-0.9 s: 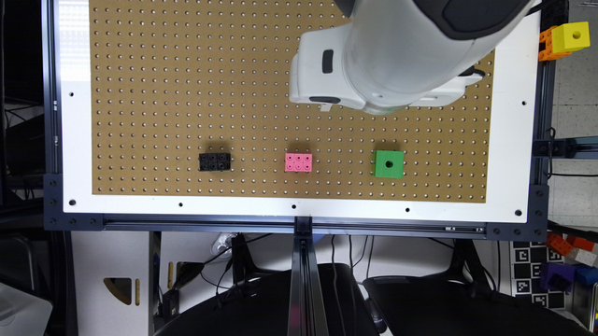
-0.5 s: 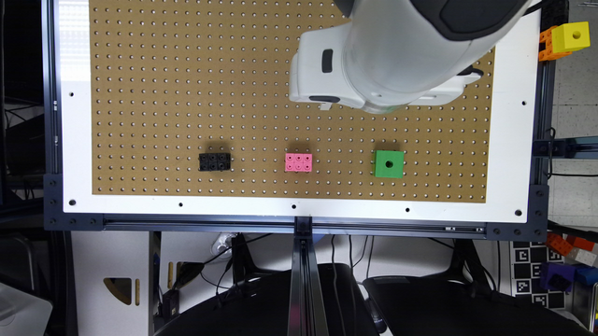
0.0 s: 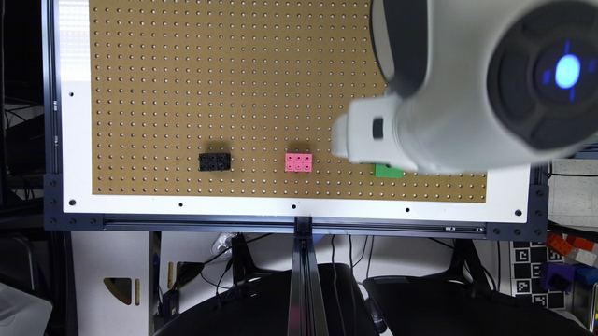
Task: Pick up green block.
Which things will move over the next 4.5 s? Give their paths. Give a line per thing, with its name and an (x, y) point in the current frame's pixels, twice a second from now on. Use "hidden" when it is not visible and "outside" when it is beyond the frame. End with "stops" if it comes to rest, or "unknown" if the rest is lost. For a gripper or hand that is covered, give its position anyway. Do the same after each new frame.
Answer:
gripper: (387, 146) (396, 167) (392, 166) (390, 165) (398, 166) (390, 167) (387, 166) (389, 168) stops

